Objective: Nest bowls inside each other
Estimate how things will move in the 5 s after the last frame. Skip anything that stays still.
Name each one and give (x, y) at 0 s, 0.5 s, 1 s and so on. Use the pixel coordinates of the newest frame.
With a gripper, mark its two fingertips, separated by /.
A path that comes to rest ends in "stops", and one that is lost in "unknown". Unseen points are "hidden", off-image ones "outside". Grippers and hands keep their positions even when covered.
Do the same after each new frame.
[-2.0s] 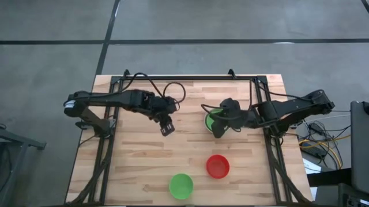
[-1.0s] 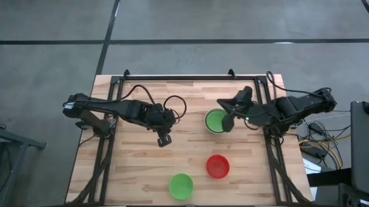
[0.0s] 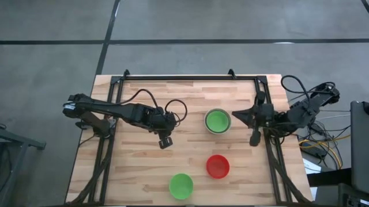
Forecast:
robot's left gripper: (170, 128)/(171, 132) (170, 129)/(171, 132) (170, 131)/(172, 135) (169, 141)/(169, 144) (169, 149)/(169, 153) (167, 155)/(168, 158) (167, 167)/(167, 171) (167, 166)/(168, 169) (169, 169)/(171, 172) (169, 175)/(171, 178) (171, 175)/(172, 178)
robot's right gripper: (233, 113)/(233, 113) (243, 112)/(243, 112) (253, 104)/(253, 104) stops

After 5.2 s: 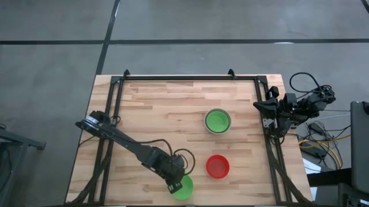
green bowl: (181, 186) (181, 186) (181, 186) (181, 186) (181, 186) (181, 186) (182, 187) (181, 188) (182, 186) (187, 179) (194, 169)
robot's left gripper: (173, 176)/(175, 180) (173, 173)/(176, 178) (172, 173)/(176, 179) (172, 175)/(176, 181) (171, 177)/(175, 183) (172, 178)/(175, 183) (173, 179)/(174, 181) (174, 180)/(174, 180) (174, 177)/(174, 177) (180, 170)/(180, 170) (186, 159)/(186, 159)

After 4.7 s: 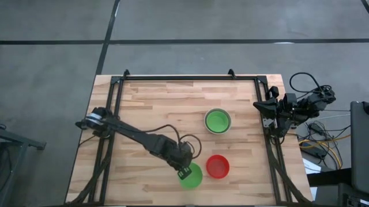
green bowl: (190, 175) (197, 166) (203, 152) (204, 143) (199, 141) (191, 138) (194, 137) (190, 137) stops
robot's left gripper: (183, 165)/(183, 165) (188, 156)/(188, 156) (195, 142)/(195, 142) (198, 134)/(198, 134) (191, 133)/(191, 133) (179, 130)/(179, 130) (187, 127)/(187, 127) (183, 127)/(183, 127) stops
robot's right gripper: (253, 105)/(253, 105) (253, 105)/(253, 105) (253, 105)/(253, 105) (253, 105)/(253, 105) (253, 105)/(253, 105) (254, 103)/(254, 103) (249, 109)/(249, 109) (248, 116)/(248, 116) (242, 125)/(242, 125) (239, 125)/(239, 125) (236, 122)/(236, 122)

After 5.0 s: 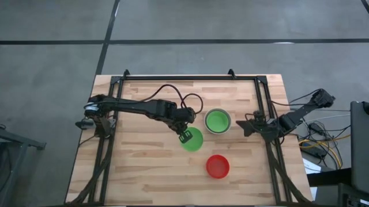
green bowl: (217, 121) (217, 121) (217, 121) (217, 121) (216, 121) (215, 120) (214, 121) (212, 122) (208, 123) (201, 125) (195, 126)
grey bowl: (217, 121) (217, 121) (217, 121) (217, 121) (216, 121) (215, 121) (214, 121) (212, 122) (208, 123) (201, 125) (195, 126)
robot's right gripper: (236, 122)/(236, 122) (235, 119)/(235, 119) (239, 110)/(239, 110) (234, 118)/(234, 118) (231, 116)/(231, 116) (230, 119)/(230, 119) (228, 118)/(228, 118) (227, 117)/(227, 117) (221, 118)/(221, 118) (212, 120)/(212, 120) (206, 119)/(206, 119)

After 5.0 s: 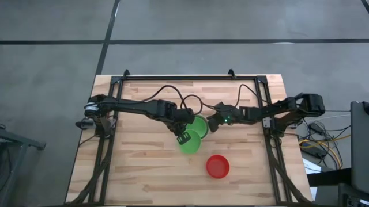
green bowl: (189, 141) (189, 141) (189, 141) (189, 139) (192, 132) (191, 128) stops
robot's left gripper: (182, 131)/(182, 131) (182, 131)/(182, 131) (182, 131)/(182, 131) (182, 130)/(182, 130) (187, 127)/(187, 127) (181, 117)/(181, 117) (181, 120)/(181, 120) (182, 121)/(182, 121) stops
robot's right gripper: (206, 119)/(206, 119) (204, 121)/(204, 121) (200, 118)/(200, 118) (199, 111)/(199, 111) (216, 105)/(216, 105) (221, 104)/(221, 104) (219, 105)/(219, 105) (232, 103)/(232, 102) stops

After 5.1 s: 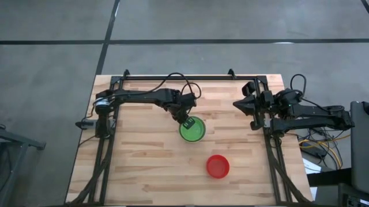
robot's right gripper: (234, 103)/(234, 103) (229, 104)/(229, 104) (221, 107)/(221, 107) (210, 113)/(210, 112) (206, 116)/(206, 116) (217, 117)/(217, 117) (230, 116)/(230, 116) (242, 115)/(242, 115) (257, 113)/(257, 113) (270, 113)/(270, 113) (262, 115)/(262, 115)

